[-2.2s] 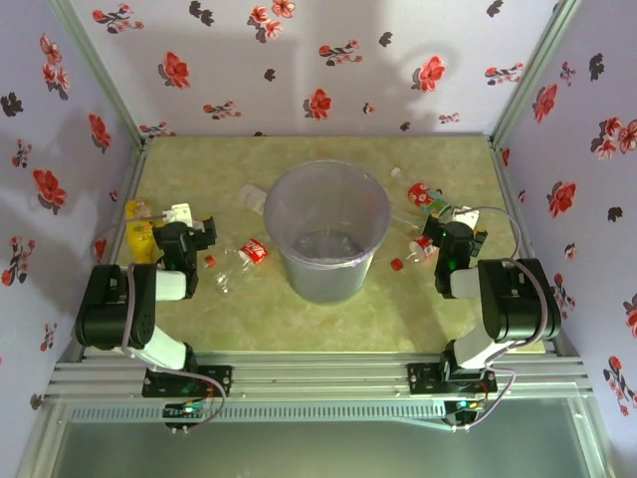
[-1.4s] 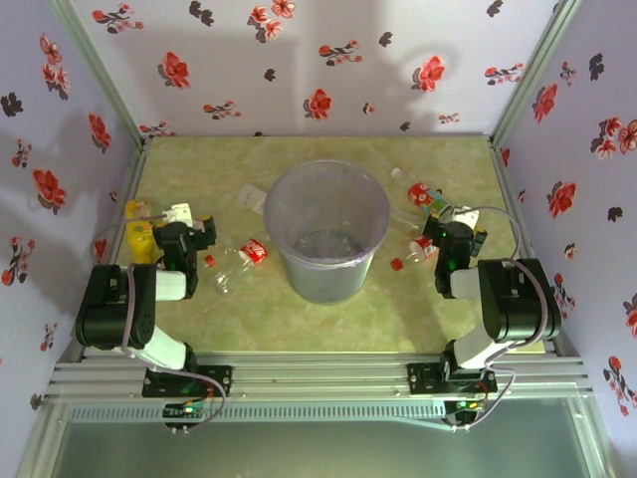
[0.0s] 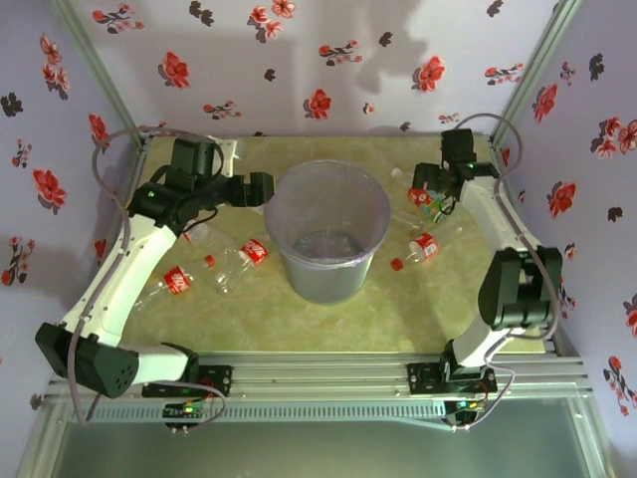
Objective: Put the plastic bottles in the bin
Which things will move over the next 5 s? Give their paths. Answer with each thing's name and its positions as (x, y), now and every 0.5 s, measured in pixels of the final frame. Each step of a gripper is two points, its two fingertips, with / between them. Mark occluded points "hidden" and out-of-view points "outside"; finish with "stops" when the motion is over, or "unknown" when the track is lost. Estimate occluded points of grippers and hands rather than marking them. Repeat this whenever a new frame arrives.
translucent plastic bin: (327, 229) (327, 229) (327, 229) (326, 228) (323, 224) (321, 220) stops
white-capped bottle with red and green label: (424, 196) (423, 196) (421, 196) (424, 177) (433, 137) (387, 137) (332, 177) (324, 209) (321, 222) (323, 232) (324, 243)
robot's left gripper: (238, 183)/(270, 183) (258, 198)/(283, 201) (270, 199)/(283, 201) (273, 187)/(280, 188) (274, 185)/(277, 186) (272, 179)/(276, 179) stops
robot's right gripper: (424, 180)/(460, 186) (409, 190)/(442, 189) (407, 198)/(433, 196) (411, 198)/(431, 196) (428, 153)/(449, 153) (364, 144)/(387, 139) (319, 193)/(339, 186) (316, 213)/(337, 207) (314, 218)/(339, 211) (319, 187)/(350, 180) (439, 175)/(472, 188)

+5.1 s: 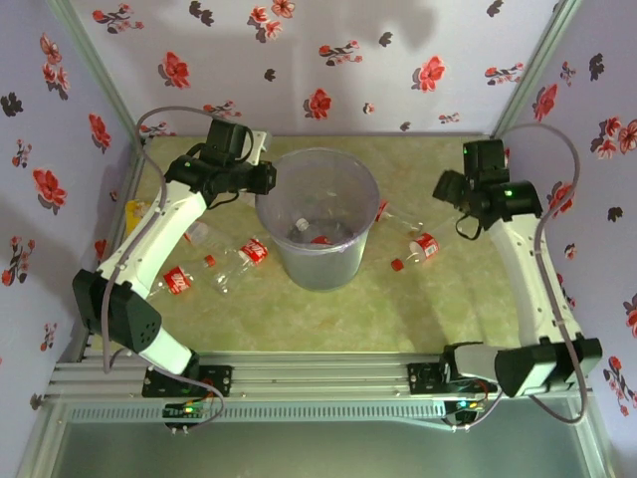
clear cola bottle with red cap: (430, 242) (430, 242) (434, 244) (440, 243) (434, 201) (389, 162) (327, 177) (311, 197) (306, 218) (303, 228) (303, 227)
robot's right gripper: (445, 188)/(477, 202) (432, 233)/(456, 247) (427, 236)/(450, 252) (430, 241)/(447, 253) (437, 198)/(455, 209) (367, 152)/(387, 151) (309, 176)/(326, 169) (292, 206)/(309, 199) (288, 218)/(310, 211) (287, 217)/(311, 209) (328, 169)/(354, 163)

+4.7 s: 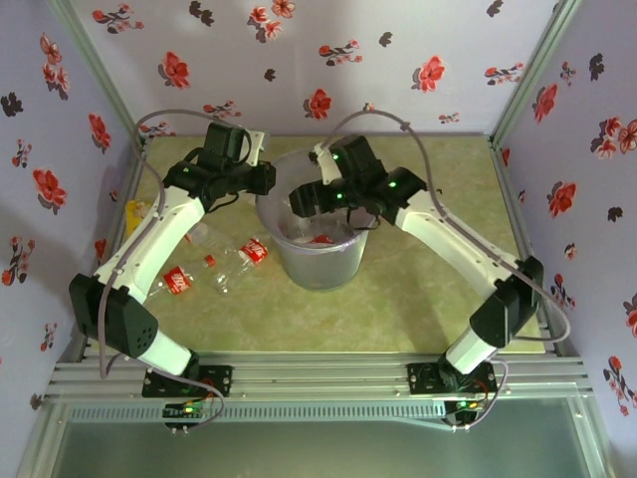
clear cola bottle with red cap: hidden hidden (385, 212) (385, 212) (386, 211) (382, 214) (383, 203) (391, 180) (393, 160) (335, 161) (326, 190)
robot's right gripper: (294, 202)/(319, 194) (373, 154)/(403, 151) (383, 195)/(411, 194) (363, 214)/(393, 205) (361, 213)/(389, 204) (366, 213)/(388, 207) (372, 211)/(390, 208) (391, 175)/(409, 175) (377, 148)/(396, 145) (316, 155)/(333, 148) (312, 184)/(326, 176)

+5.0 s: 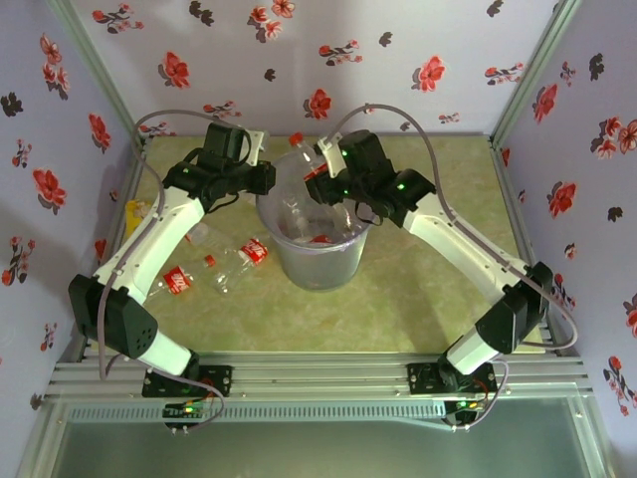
translucent plastic bin: (317, 216) (317, 216) (318, 216) (318, 216) (317, 216) (317, 216) (319, 216) (327, 216) (338, 215) (349, 214) (356, 213)
white-capped bottle with red and green label: (324, 244) (324, 244) (324, 244) (323, 245) (321, 246) (320, 246) (321, 246) (326, 245) (335, 244) (345, 243) (351, 242)
clear cola bottle with red cap: (303, 227) (303, 227) (302, 227) (299, 228) (297, 228) (295, 229) (296, 229) (302, 228) (312, 225) (323, 222) (330, 220)
clear cola bottle with red cap: (325, 189) (327, 198) (329, 200) (326, 211) (323, 222) (321, 226) (323, 225) (328, 225) (338, 223) (348, 222) (355, 221)
robot's left gripper: (270, 175)/(273, 175) (270, 175)/(273, 175) (270, 175)/(274, 175) (270, 175)/(274, 175) (270, 175)/(274, 175) (270, 175)/(273, 175) (270, 175)/(274, 175) (283, 174)/(286, 174) (309, 168)/(313, 168) stops
robot's right gripper: (312, 182)/(326, 174) (315, 193)/(328, 186) (312, 193)/(334, 184) (312, 183)/(332, 175) (303, 202)/(317, 196) (302, 203)/(320, 196) (348, 159)/(375, 153) (418, 170)/(445, 175) (415, 185)/(442, 192) (409, 187)/(429, 193) (411, 190)/(419, 193)

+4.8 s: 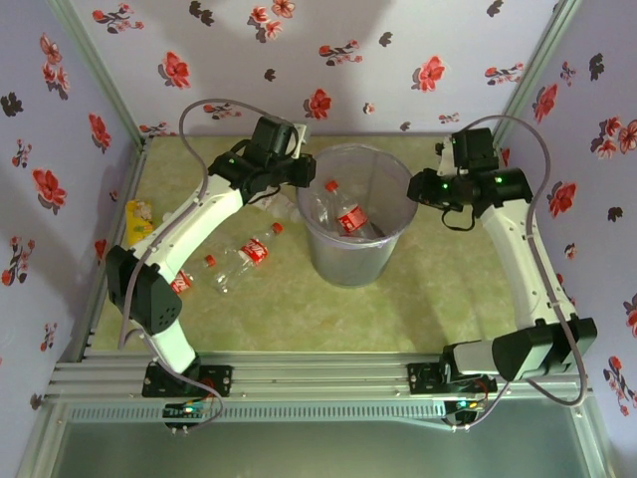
yellow bottle: (140, 236) (140, 236) (140, 236) (140, 236) (140, 236) (140, 236) (148, 206) (160, 156) (272, 111) (351, 149) (365, 190)
robot's left gripper: (309, 168)/(313, 168) (306, 169)/(321, 171) (284, 162)/(319, 168) (130, 200)/(169, 188) (111, 242)/(144, 224) (127, 248)/(152, 234) (135, 246)/(151, 237) (150, 173)/(169, 165) (283, 127)/(300, 127) (352, 168)/(369, 172) (348, 213)/(365, 217)

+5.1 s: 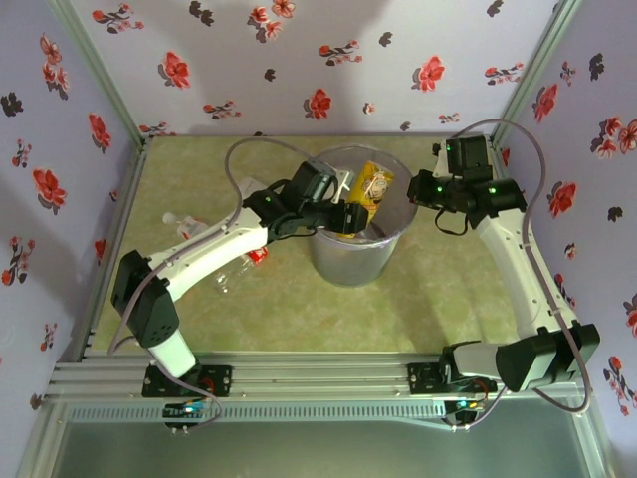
yellow bottle: (364, 198) (372, 219) (372, 224) (371, 229) (371, 229) (371, 229) (370, 228) (370, 228) (369, 228) (365, 227) (361, 228)
clear cola bottle with red cap: hidden hidden hidden (170, 284) (170, 284) (170, 284) (170, 285) (164, 276) (164, 247) (182, 163) (282, 155)
robot's left gripper: (348, 215)/(365, 218) (345, 209)/(371, 215) (331, 190)/(358, 196) (214, 196)/(245, 192) (173, 288)/(187, 263) (171, 306)/(171, 269) (170, 304)/(167, 271) (170, 295)/(167, 274) (147, 259)/(145, 238) (189, 162)/(197, 144) (284, 148)/(300, 142)
robot's right gripper: (411, 190)/(413, 190) (410, 189)/(413, 190) (410, 190)/(413, 190) (410, 190)/(413, 191) (409, 188)/(412, 189) (409, 188)/(412, 189) (409, 187)/(411, 188) (409, 187)/(411, 188) (408, 187)/(411, 188) (403, 185)/(405, 186) (397, 187)/(399, 187)

